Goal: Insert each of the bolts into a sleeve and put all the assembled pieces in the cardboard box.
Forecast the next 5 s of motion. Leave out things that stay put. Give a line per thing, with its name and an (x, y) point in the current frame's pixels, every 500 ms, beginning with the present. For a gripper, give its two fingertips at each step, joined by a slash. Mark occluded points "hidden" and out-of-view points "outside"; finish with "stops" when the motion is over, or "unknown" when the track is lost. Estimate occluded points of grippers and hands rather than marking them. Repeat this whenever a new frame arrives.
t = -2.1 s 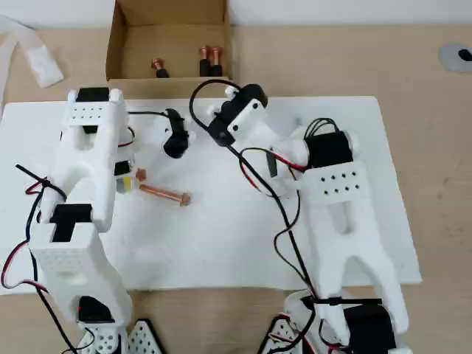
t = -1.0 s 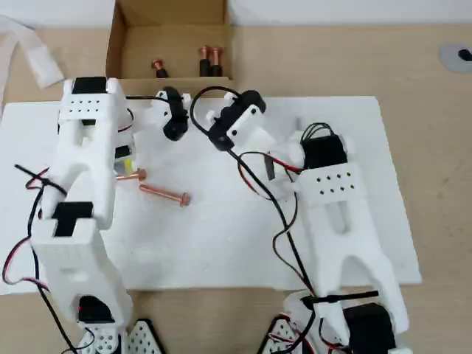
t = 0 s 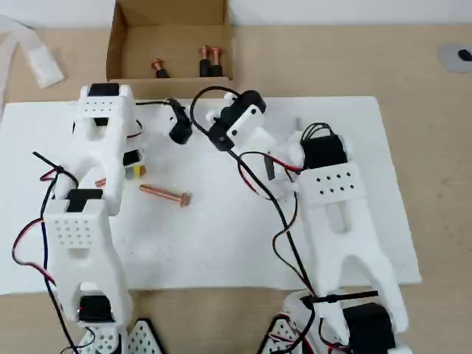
copper bolt: (122, 176) hidden hidden hidden hidden hidden hidden (96, 167) (99, 133) (140, 119) (157, 126)
black sleeve: hidden hidden hidden hidden hidden hidden hidden (243, 124) hidden (191, 177) (187, 181)
left gripper: (132, 167)/(134, 177) (119, 129)/(128, 137) (122, 161)/(131, 170) (122, 164)/(131, 173) (123, 167)/(132, 175) (120, 171)/(130, 179) (110, 175)/(123, 182) (89, 162)/(105, 163) (84, 127)/(101, 121) (123, 113)/(141, 108) (141, 120)/(160, 115)
right gripper: (277, 170)/(293, 156) (278, 168)/(299, 159) (284, 167)/(307, 166) (281, 168)/(304, 166) (280, 161)/(297, 159) (272, 154)/(285, 151) (251, 138)/(265, 133) (245, 137)/(259, 130) (227, 161)/(243, 151) (182, 180)/(199, 167) (177, 184)/(195, 170)

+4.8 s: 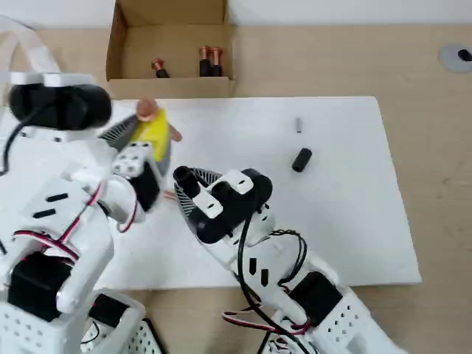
copper bolt: (158, 121) (155, 134) (160, 136) (165, 137) (170, 139) (178, 142) (164, 140) (170, 143) (176, 150) (188, 159) (198, 157)
black sleeve: (187, 181) (187, 181) (187, 180) (187, 180) (187, 180) (188, 181) (184, 178) (186, 177) (188, 177) (194, 173) (201, 165)
left gripper: (142, 115)/(161, 110) (140, 128)/(159, 123) (146, 127)/(164, 124) (151, 127)/(170, 125) (156, 127)/(176, 125) (164, 130)/(184, 131) (150, 127)/(170, 126) (155, 130)/(176, 129) (161, 136)/(184, 136) (157, 145)/(190, 148) (133, 147)/(162, 151)
right gripper: (177, 184)/(195, 170) (177, 184)/(195, 170) (177, 184)/(194, 169) (176, 183)/(193, 168) (176, 183)/(192, 167) (178, 185)/(194, 167) (174, 181)/(190, 166) (176, 182)/(190, 164) (178, 183)/(191, 162) (183, 176)/(199, 157) (189, 133)/(205, 122)

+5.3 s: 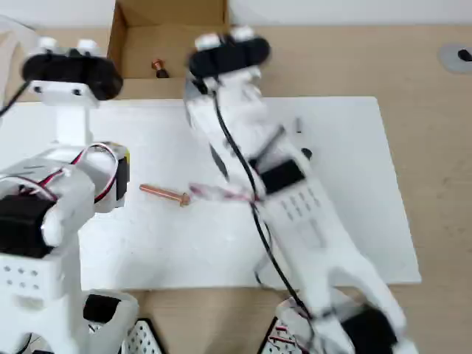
copper bolt: (165, 195) (165, 195) (165, 195) (165, 195) (165, 195) (165, 195) (165, 195) (165, 195) hidden hidden (114, 124)
left gripper: (114, 148)/(126, 150) (118, 159)/(131, 162) (118, 161)/(133, 166) (125, 174)/(141, 185) (143, 192)/(152, 208) (162, 187)/(164, 207) (175, 189)/(174, 209) (177, 194)/(175, 211) (176, 191)/(176, 201) (170, 138)/(176, 147) (124, 94)/(136, 100)
right gripper: (187, 85)/(202, 77) (187, 46)/(201, 42) (186, 64)/(200, 59) (206, 53)/(225, 47) (287, 30)/(307, 28) (409, 41)/(431, 46) (428, 48)/(448, 55) (428, 48)/(448, 55) (422, 49)/(443, 55) (392, 52)/(414, 56) (316, 100)/(341, 105)

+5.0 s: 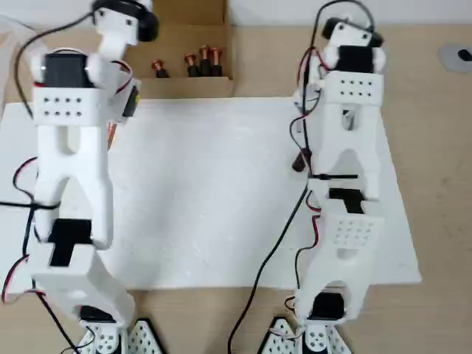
copper bolt: (114, 124) (112, 100) (123, 123) (121, 122) (121, 122) (121, 122) (121, 122) (121, 122) (103, 116) (86, 111) (86, 110)
black sleeve: (302, 160) (302, 160) (302, 160) (302, 160) (302, 160) (303, 160) (303, 160) (303, 154) (319, 101) (340, 73) (339, 158)
left gripper: (124, 94)/(136, 100) (117, 97)/(132, 103) (124, 121)/(139, 125) (121, 118)/(137, 121) (121, 118)/(137, 121) (121, 118)/(137, 121) (121, 118)/(137, 121) (121, 118)/(137, 121) (101, 112)/(117, 113) (82, 107)/(99, 105) (82, 106)/(99, 103)
right gripper: (316, 100)/(341, 105) (313, 118)/(344, 122) (304, 140)/(341, 136) (300, 149)/(334, 145) (299, 150)/(327, 149) (299, 152)/(322, 153) (299, 154)/(317, 158) (298, 150)/(313, 155) (312, 103)/(330, 102) (331, 80)/(352, 76) (328, 166)/(349, 160)

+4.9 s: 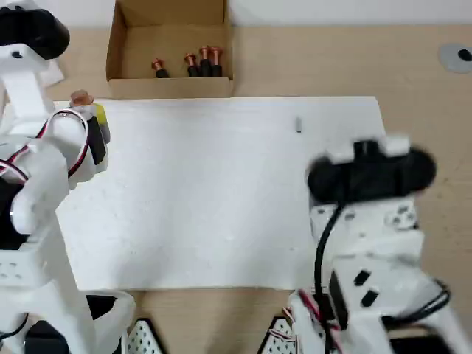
copper bolt: (86, 111) (100, 112) (135, 129) (169, 161) (179, 177) (176, 179) (177, 178) (180, 176) (182, 177) (186, 183) (193, 196)
black sleeve: (366, 151) (249, 183) (195, 199) (195, 201) (194, 202) (193, 201) (193, 200) (193, 200) (194, 201) stops
left gripper: (82, 107)/(99, 105) (91, 106)/(108, 102) (119, 122)/(137, 116) (152, 151)/(171, 147) (161, 166)/(182, 165) (158, 168)/(178, 167) (159, 167)/(180, 167) (163, 164)/(183, 165) (166, 164)/(185, 166) (171, 170)/(191, 172) (166, 179)/(198, 186)
right gripper: (355, 159)/(377, 156) (239, 188)/(258, 175) (186, 203)/(203, 189) (185, 206)/(203, 190) (185, 206)/(202, 191) (183, 205)/(200, 190) (183, 205)/(200, 190) (184, 205)/(200, 190) (185, 206)/(201, 190) (187, 207)/(203, 190) (188, 208)/(204, 190)

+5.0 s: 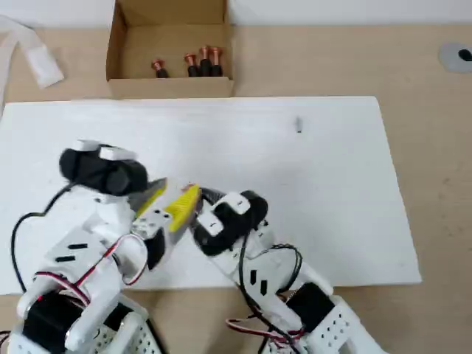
copper bolt: (193, 196) (207, 189) (201, 97) hidden hidden hidden hidden hidden (186, 70) stops
black sleeve: (196, 203) (209, 196) hidden hidden hidden hidden hidden hidden (184, 76) stops
left gripper: (166, 179)/(198, 186) (126, 166)/(152, 165) (97, 160)/(105, 161) (94, 179)/(101, 178) (93, 185)/(100, 185) (95, 187)/(103, 185) (97, 188)/(110, 185) (99, 189)/(118, 186) (104, 195)/(124, 193) (77, 186)/(87, 185) (64, 183)/(72, 181)
right gripper: (188, 208)/(204, 190) (198, 195)/(216, 180) (191, 108)/(207, 97) (164, 53)/(178, 47) (173, 62)/(186, 57) (178, 73)/(191, 68) (184, 65)/(200, 60) (190, 57)/(209, 51) (236, 38)/(258, 32) (288, 107)/(312, 102) (287, 176)/(310, 169)

